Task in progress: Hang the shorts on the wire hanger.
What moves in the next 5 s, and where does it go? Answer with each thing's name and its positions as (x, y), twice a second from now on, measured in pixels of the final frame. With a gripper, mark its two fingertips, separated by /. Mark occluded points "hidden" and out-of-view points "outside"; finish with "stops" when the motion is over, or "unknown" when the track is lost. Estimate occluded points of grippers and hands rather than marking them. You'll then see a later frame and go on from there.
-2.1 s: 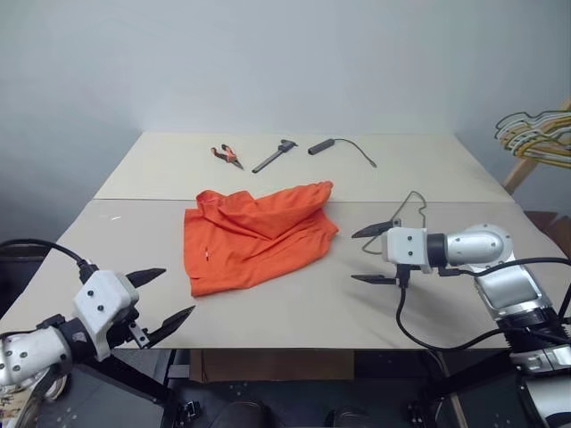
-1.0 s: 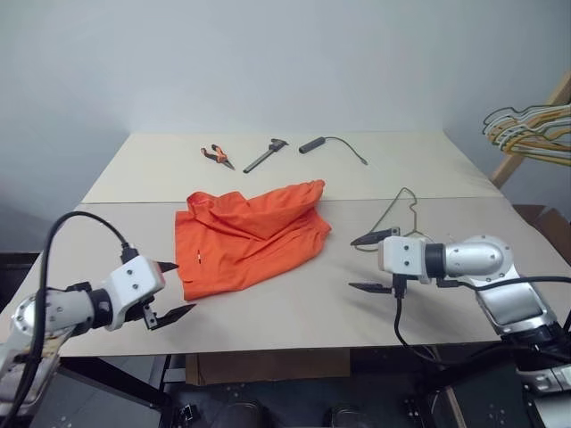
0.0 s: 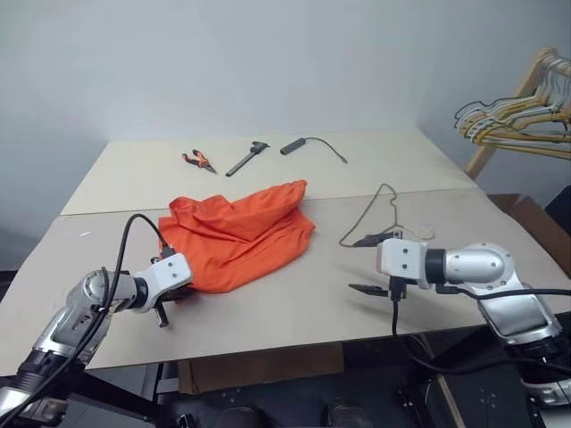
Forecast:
orange shorts: (236, 237) (224, 242) (214, 248) (211, 250) (214, 251) (219, 265) (224, 244) (224, 257) (222, 272) (226, 288) (227, 294)
green wire hanger: (379, 219) (375, 218) (373, 218) (371, 218) (374, 218) (374, 218) (371, 218) (366, 218) stops
left gripper: (193, 286)/(196, 291) (169, 284)/(172, 288) (145, 282)/(148, 288) (141, 284)/(145, 290) (138, 287)/(142, 292) (146, 265)/(149, 269) (143, 250)/(146, 254) (140, 315)/(142, 320) (146, 367)/(148, 372) (161, 383)/(165, 390) (130, 368)/(141, 417)
right gripper: (352, 245)/(348, 285) (322, 237)/(322, 273) (292, 232)/(295, 259) (278, 240)/(282, 246) (291, 252)/(294, 257) (295, 235)/(297, 240) (292, 214)/(294, 218) (299, 253)/(301, 258) (305, 287)/(309, 292) (319, 309)/(323, 314) (345, 277)/(360, 313)

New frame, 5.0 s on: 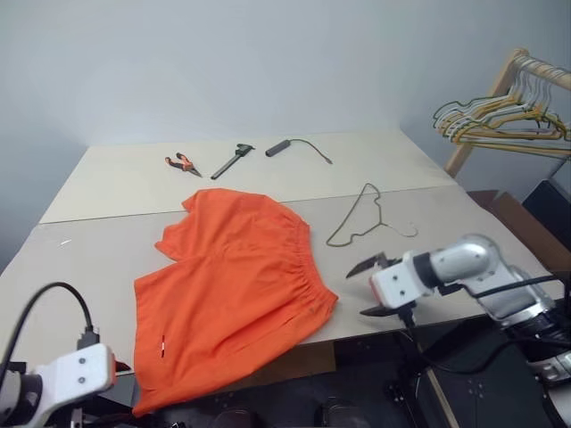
orange shorts: (227, 294) (225, 296) (224, 297) (220, 298) stops
green wire hanger: (365, 218) (368, 219) (376, 221) (378, 224) (369, 224) (364, 225) (331, 202) (277, 174) (253, 183) (237, 174) (216, 151)
left gripper: (130, 368)/(141, 417) (150, 322)/(161, 378) (176, 290)/(188, 338) (189, 275)/(200, 319) (199, 269)/(211, 313) (211, 262)/(226, 306) (224, 227)/(236, 254) (242, 177)/(245, 180) (237, 156)/(239, 159) (227, 154)/(230, 158) (192, 140)/(195, 143)
right gripper: (345, 277)/(360, 313) (347, 257)/(356, 285) (348, 258)/(353, 269) (354, 257)/(357, 261) (343, 241)/(347, 245) (344, 241)/(347, 244) (329, 228)/(332, 232) (299, 215)/(300, 219) (286, 228)/(285, 233) (291, 229)/(286, 240) (313, 235)/(308, 257)

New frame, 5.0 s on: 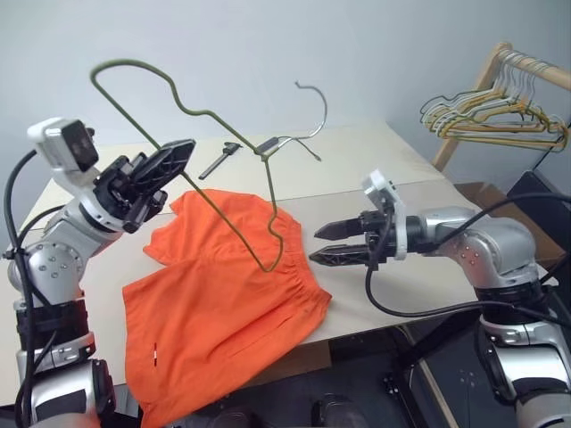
orange shorts: (219, 300) (219, 300) (219, 300) (219, 300) (218, 300) (218, 300) (219, 300) (219, 300) (221, 299) (228, 292) (232, 279)
green wire hanger: (216, 151) (211, 142) (209, 141) (224, 147) (307, 180) (359, 259) (357, 262) (349, 259) (331, 253) (321, 232) (310, 205)
left gripper: (192, 140)/(195, 143) (186, 129)/(189, 132) (184, 125)/(188, 129) (187, 146)/(193, 155) (210, 235)/(223, 266) (205, 271)/(210, 313) (208, 274)/(213, 317) (207, 277)/(214, 319) (204, 277)/(212, 318) (206, 274)/(214, 316) (211, 258)/(219, 300)
right gripper: (313, 235)/(308, 257) (285, 246)/(283, 263) (262, 248)/(259, 259) (269, 249)/(268, 252) (324, 258)/(324, 261) (380, 311)/(380, 316) (378, 313)/(379, 317) (373, 312)/(374, 316) (363, 302)/(364, 305) (350, 280)/(351, 284) (339, 259)/(340, 262)

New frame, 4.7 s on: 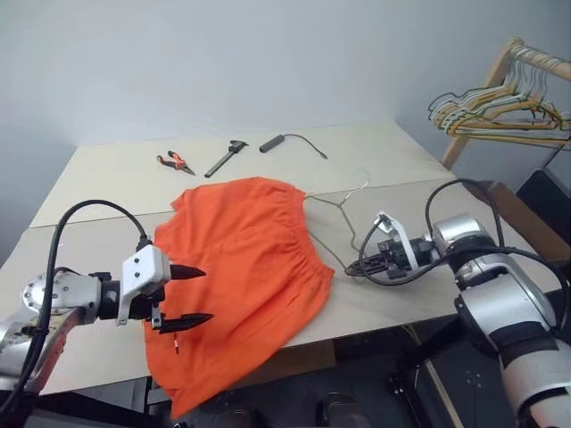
orange shorts: (232, 288) (232, 273) (224, 281) (218, 286) (216, 288) (215, 289) (215, 288) (213, 287) (214, 286) (228, 282) (247, 280)
green wire hanger: (319, 220) (304, 195) (280, 201) (264, 205) (259, 205) (256, 202) (252, 193) (248, 192) stops
left gripper: (207, 274)/(215, 316) (214, 248)/(222, 289) (209, 182)/(219, 224) (208, 158)/(215, 198) (216, 192)/(217, 215) (218, 204)/(222, 209) (214, 197)/(218, 202) (209, 197)/(213, 202) (205, 199)/(208, 204) (202, 204)/(206, 208) (200, 209)/(204, 214)
right gripper: (344, 269)/(345, 273) (335, 252)/(336, 255) (324, 246)/(324, 249) (315, 240)/(315, 243) (313, 237)/(313, 240) (315, 229)/(313, 240) (330, 206)/(321, 236) (304, 237)/(297, 254) (293, 252)/(289, 258) (310, 238)/(310, 242) (328, 227)/(328, 230)

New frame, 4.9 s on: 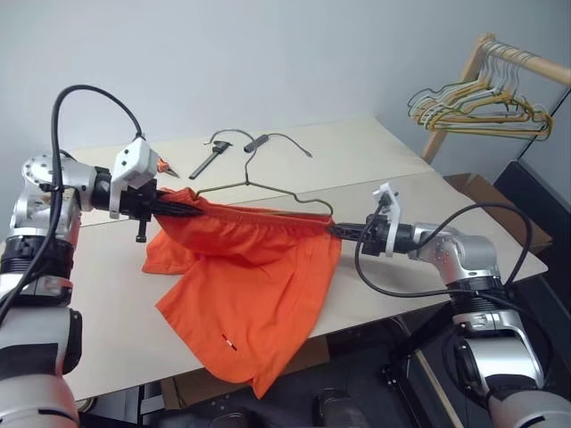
green wire hanger: (244, 193) (241, 197) (238, 202) (237, 204) (236, 206) (239, 211) (242, 216) stops
left gripper: (201, 209)/(204, 213) (197, 213)/(200, 218) (193, 217)/(196, 222) (190, 214)/(193, 219) (186, 211)/(188, 217) (191, 212)/(194, 217) (197, 212)/(200, 217) (195, 211)/(199, 216) (191, 212)/(194, 217) (191, 218)/(194, 224) (192, 223)/(196, 228)
right gripper: (327, 227)/(327, 231) (329, 225)/(329, 228) (331, 222)/(331, 226) (329, 218)/(329, 222) (323, 210)/(323, 213) (314, 206)/(312, 217) (305, 203)/(300, 222) (319, 209)/(313, 227) (332, 210)/(326, 231) (314, 211)/(310, 242) (303, 213)/(300, 246)

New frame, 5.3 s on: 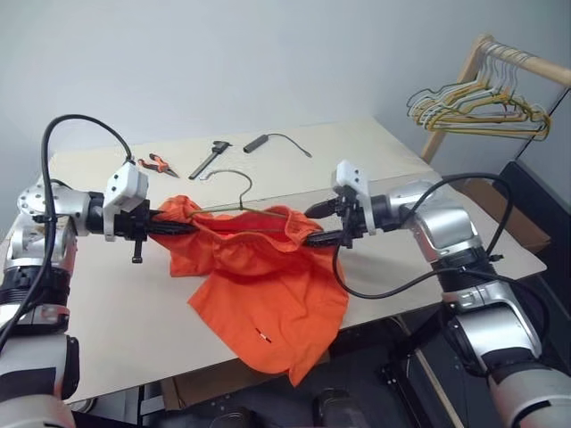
orange shorts: (256, 275) (256, 274) (258, 272) (297, 250) (372, 234) (452, 219) (483, 212) (486, 217) (488, 215) (488, 217) (509, 245)
green wire hanger: (239, 217) (239, 207) (245, 202) (313, 177) (426, 162) (510, 157) hidden hidden hidden hidden hidden
left gripper: (194, 225)/(197, 229) (194, 226)/(197, 230) (184, 197)/(197, 234) (177, 167)/(194, 204) (192, 158)/(210, 192) (207, 160)/(226, 194) (212, 165)/(230, 198) (212, 166)/(230, 200) (214, 168)/(232, 202) (211, 174)/(231, 207) (155, 226)/(183, 253)
right gripper: (303, 215)/(301, 241) (305, 223)/(305, 229) (310, 225)/(310, 231) (356, 211)/(356, 216) (434, 190)/(434, 194) (511, 162)/(513, 166) (549, 147)/(551, 152) outside outside (504, 89)/(550, 96) (344, 161)/(319, 193)

